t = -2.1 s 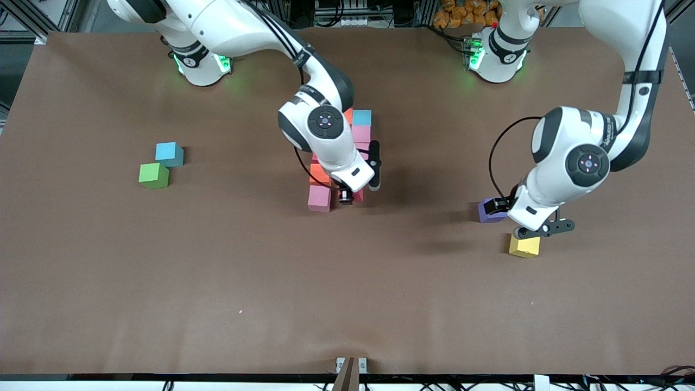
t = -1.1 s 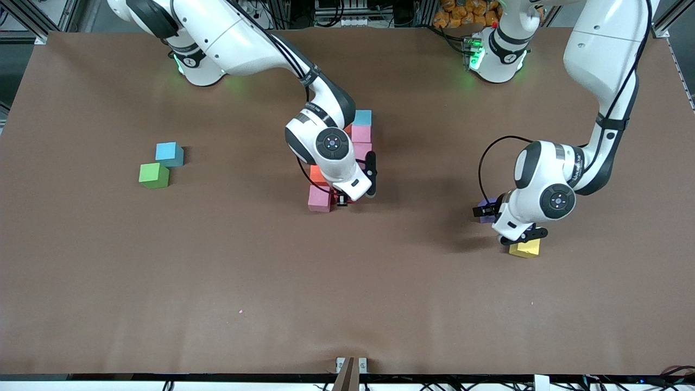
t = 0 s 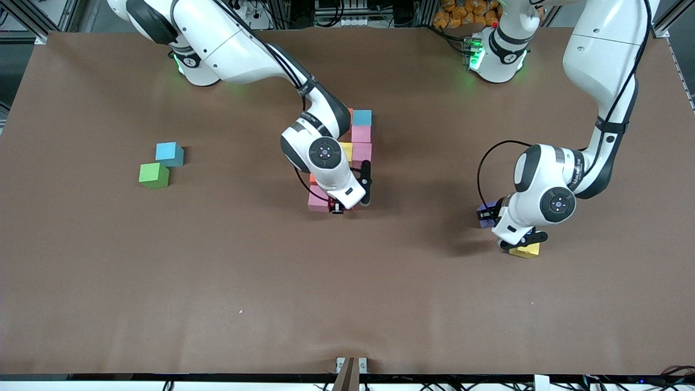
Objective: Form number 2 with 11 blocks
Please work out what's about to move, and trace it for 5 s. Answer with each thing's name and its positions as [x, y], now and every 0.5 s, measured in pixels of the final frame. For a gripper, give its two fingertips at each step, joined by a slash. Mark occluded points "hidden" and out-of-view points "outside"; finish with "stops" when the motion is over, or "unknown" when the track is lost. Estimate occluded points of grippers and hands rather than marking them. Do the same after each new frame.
purple block: [490, 215] [476, 215] [456, 214] [451, 213] [440, 211] [413, 206] [389, 202] [379, 200] [374, 199] [367, 200] [365, 201]
robot's left gripper: [483, 215]/[500, 211] [469, 218]/[485, 210] [450, 218]/[462, 208] [444, 218]/[455, 206] [436, 217]/[446, 204] [414, 217]/[421, 203] [381, 211]/[383, 195] [372, 205]/[373, 190] [372, 207]/[373, 191] [365, 209]/[366, 194] [363, 210]/[364, 195]
robot's right gripper: [341, 208]/[342, 191] [341, 207]/[342, 191] [340, 208]/[341, 192] [338, 214]/[340, 188] [340, 214]/[342, 186] [304, 217]/[310, 186] [181, 235]/[207, 202] [96, 218]/[136, 192] [80, 179]/[124, 168] [73, 161]/[115, 157] [50, 155]/[92, 154]

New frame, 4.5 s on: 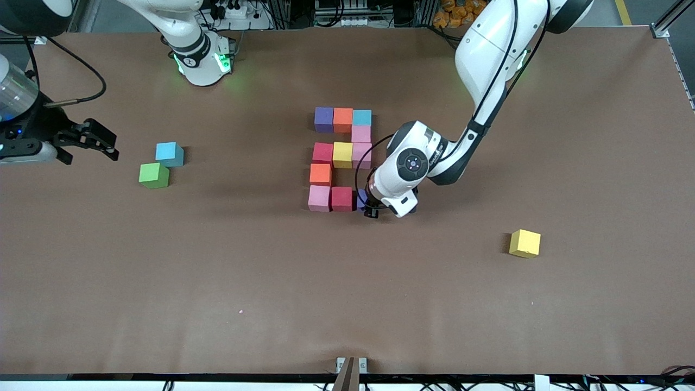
robot's left gripper: [364, 209]/[365, 194] [363, 210]/[364, 195] [359, 211]/[359, 195] [358, 214]/[358, 195] [353, 227]/[353, 198] [354, 239]/[359, 208] [398, 226]/[419, 201] [502, 190]/[536, 179] [566, 142]/[613, 140] [577, 123]/[624, 125] [577, 117]/[625, 120]
robot's right gripper: [72, 161]/[115, 157] [50, 155]/[92, 154] [50, 145]/[91, 145] [52, 149]/[94, 148] [48, 149]/[90, 148] [56, 153]/[97, 152] [63, 156]/[103, 155] [89, 173]/[126, 170] [108, 183]/[142, 180] [96, 181]/[132, 178] [55, 167]/[98, 162]

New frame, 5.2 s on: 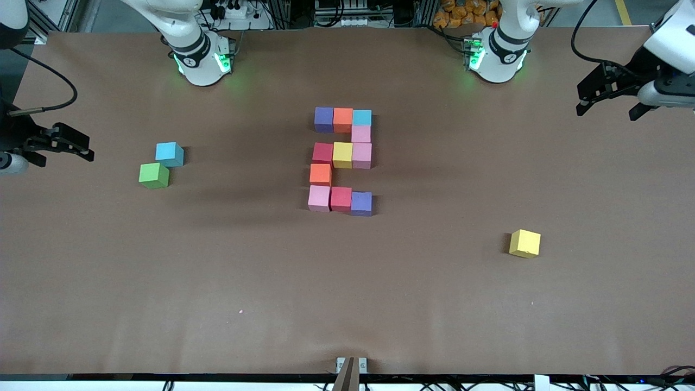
robot's left gripper: [579, 114]/[627, 117] [577, 115]/[625, 118] [573, 122]/[620, 125] [576, 123]/[623, 124] [576, 126]/[622, 127] [578, 127]/[625, 128] [583, 129]/[629, 129] [598, 130]/[644, 128] stops
robot's right gripper: [48, 162]/[92, 157] [41, 162]/[86, 157] stops

